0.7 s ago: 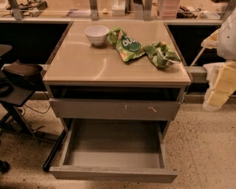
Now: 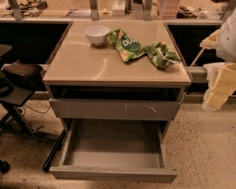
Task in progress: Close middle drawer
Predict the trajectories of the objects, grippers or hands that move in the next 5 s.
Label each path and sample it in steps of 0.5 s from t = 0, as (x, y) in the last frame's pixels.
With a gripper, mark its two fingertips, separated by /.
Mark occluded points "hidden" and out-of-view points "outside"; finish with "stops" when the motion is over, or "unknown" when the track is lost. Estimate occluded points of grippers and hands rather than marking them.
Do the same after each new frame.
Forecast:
gray wooden drawer: (114, 148) (114, 148) (114, 148) (114, 148) (114, 148) (114, 148) (114, 148) (114, 147) (115, 144) (115, 137) (115, 133)
robot gripper: (208, 109)/(201, 45) (190, 134)/(183, 72) (171, 159)/(166, 99) (161, 185)/(159, 135) (163, 188)/(163, 165) (160, 188)/(161, 174) (155, 188)/(158, 181) (150, 188)/(155, 182) (146, 188)/(153, 177) (139, 188)/(150, 168) (135, 188)/(148, 164)

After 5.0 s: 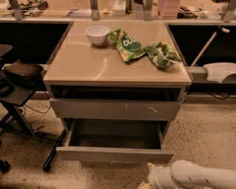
gray wooden drawer: (115, 133) (116, 131) (116, 129) (116, 125) (115, 121) (116, 121) (116, 120) stops
robot gripper: (135, 188)/(148, 164) (130, 188)/(144, 158) (124, 182)/(139, 152) (118, 173)/(134, 144) (112, 165)/(129, 137) (106, 157)/(123, 130) (100, 149)/(118, 123) (103, 158)/(124, 131) (108, 173)/(133, 147) (115, 172)/(139, 153) (113, 162)/(134, 146)

